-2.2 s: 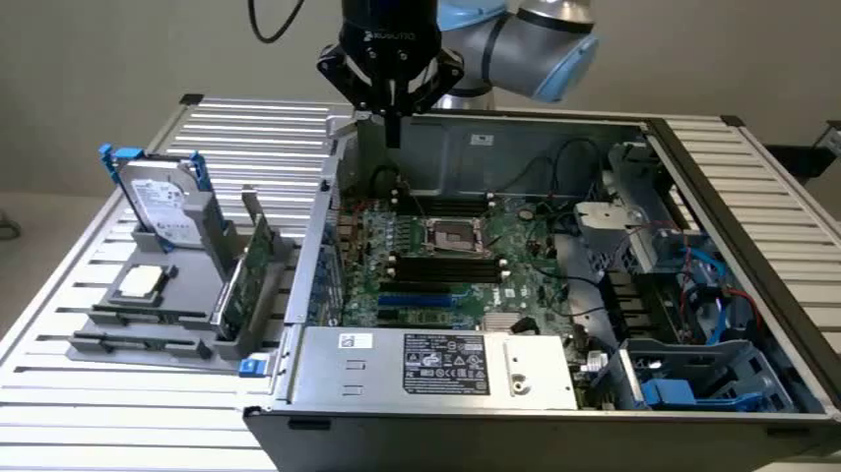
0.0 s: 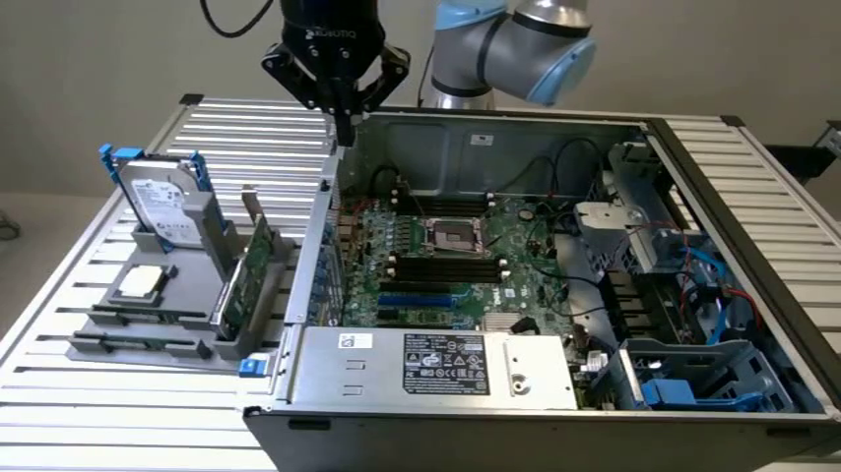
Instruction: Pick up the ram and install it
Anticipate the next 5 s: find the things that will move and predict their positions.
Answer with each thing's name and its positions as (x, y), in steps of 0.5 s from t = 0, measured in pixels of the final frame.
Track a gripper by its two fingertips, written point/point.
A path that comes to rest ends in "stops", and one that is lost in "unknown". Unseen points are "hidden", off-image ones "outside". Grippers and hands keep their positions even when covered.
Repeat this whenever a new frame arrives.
gripper: (345, 142)/(345, 142) (323, 141)/(322, 141) (300, 142)/(299, 142) (277, 142)/(277, 142) (254, 143)/(254, 143) (232, 144)/(231, 144) (211, 147)/(210, 147) (195, 151)/(194, 151) (181, 156)/(180, 156) (163, 160)/(163, 160) (146, 165)/(145, 165)

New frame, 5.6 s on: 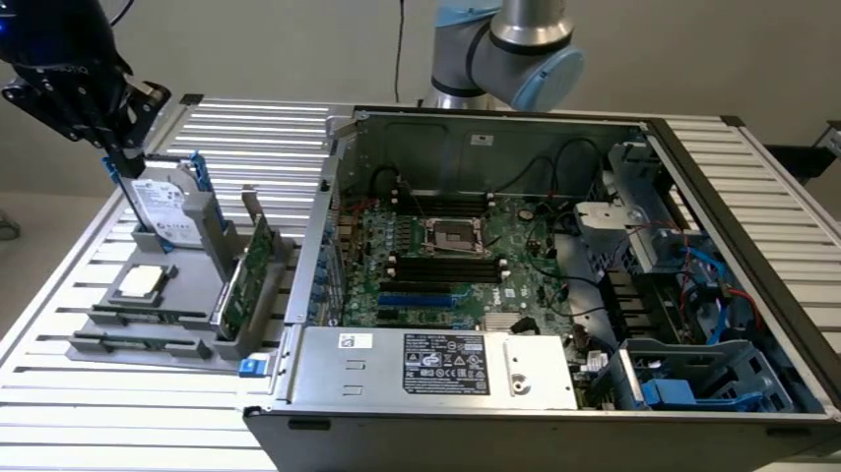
gripper: (130, 173)/(129, 173) (119, 181)/(118, 180) (110, 188)/(109, 188) (100, 196)/(99, 196) (90, 204)/(89, 204) stops

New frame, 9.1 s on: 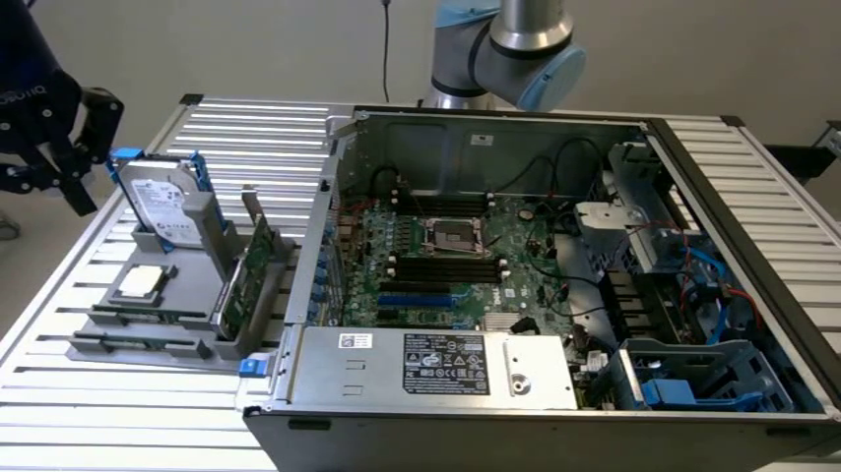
gripper: (78, 210)/(77, 210) (77, 211)/(76, 211) (77, 211)/(76, 212) (76, 212)/(76, 212) (76, 213)/(76, 213) (77, 214)/(76, 215) (78, 216)/(77, 216) (79, 217)/(79, 218) (83, 214)/(76, 221) (91, 213)/(73, 234) (95, 222)/(77, 243)

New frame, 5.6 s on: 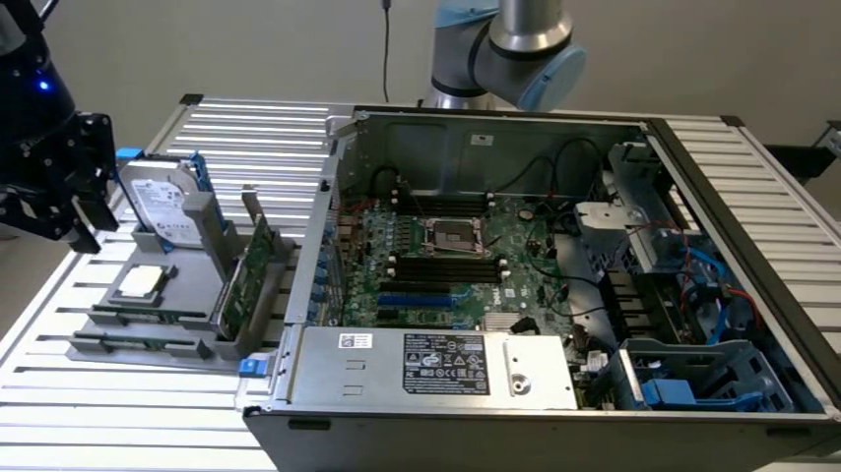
gripper: (100, 231)/(83, 252) (104, 238)/(88, 259) (109, 244)/(93, 266) (113, 251)/(98, 272) (117, 257)/(102, 278) (121, 263)/(107, 284) (125, 268)/(111, 289) (129, 274)/(115, 295) (132, 279)/(119, 300) (135, 285)/(122, 306) (136, 292)/(123, 313)

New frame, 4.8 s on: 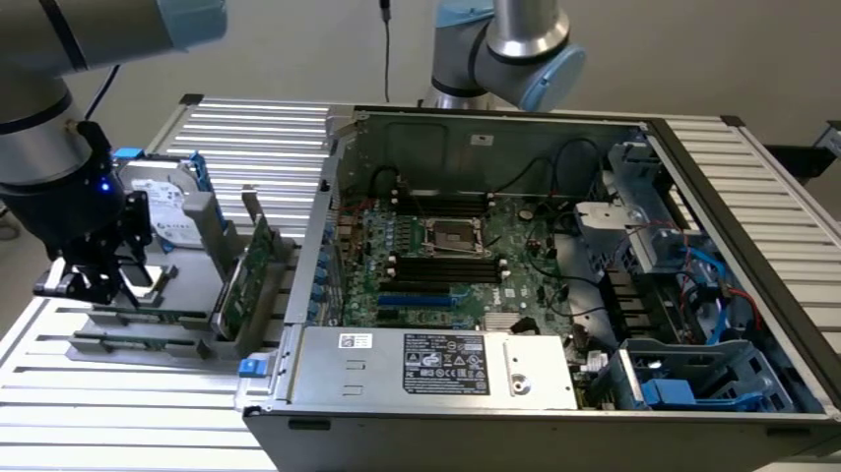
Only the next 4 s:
gripper: (136, 288)/(123, 309) (135, 299)/(122, 321) (134, 312)/(120, 334) (135, 320)/(122, 342) (138, 325)/(126, 347) (142, 330)/(130, 352) (145, 334)/(133, 356) stops

